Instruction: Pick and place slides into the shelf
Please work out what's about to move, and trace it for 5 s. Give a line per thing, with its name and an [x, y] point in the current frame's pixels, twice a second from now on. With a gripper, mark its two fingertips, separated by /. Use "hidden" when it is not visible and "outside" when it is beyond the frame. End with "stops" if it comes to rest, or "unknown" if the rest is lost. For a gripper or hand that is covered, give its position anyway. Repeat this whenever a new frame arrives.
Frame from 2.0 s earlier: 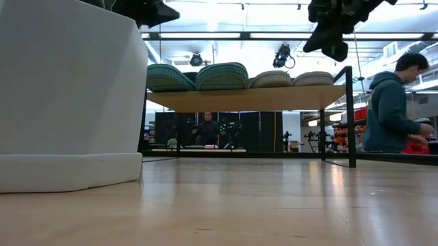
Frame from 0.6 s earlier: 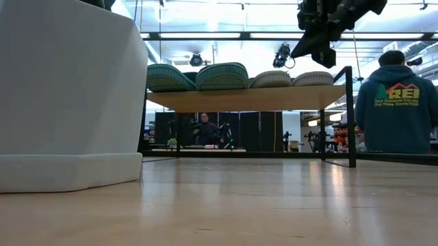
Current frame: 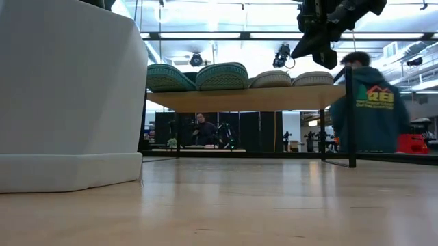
robot's left gripper: [108, 6]/[108, 6] [112, 12]/[112, 12] [119, 22]/[119, 22] [119, 41]/[119, 41] [120, 77]/[120, 77] stops
robot's right gripper: [291, 56]/[291, 56] [291, 56]/[291, 56] [292, 57]/[292, 57] [292, 56]/[292, 56] [292, 56]/[292, 56] [307, 43]/[307, 43] [344, 39]/[344, 39] [341, 34]/[341, 34] [333, 41]/[333, 41] [343, 29]/[343, 29] [368, 45]/[368, 45]

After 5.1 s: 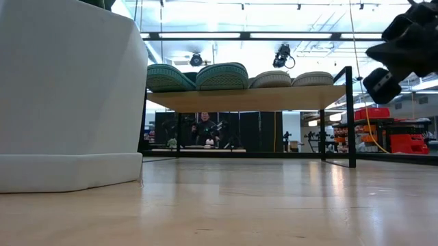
robot's right gripper: [369, 53]/[369, 53] [362, 92]/[362, 92] [352, 93]/[352, 93] [354, 75]/[354, 75] [354, 57]/[354, 57] [357, 51]/[357, 51] [352, 62]/[352, 63] stops

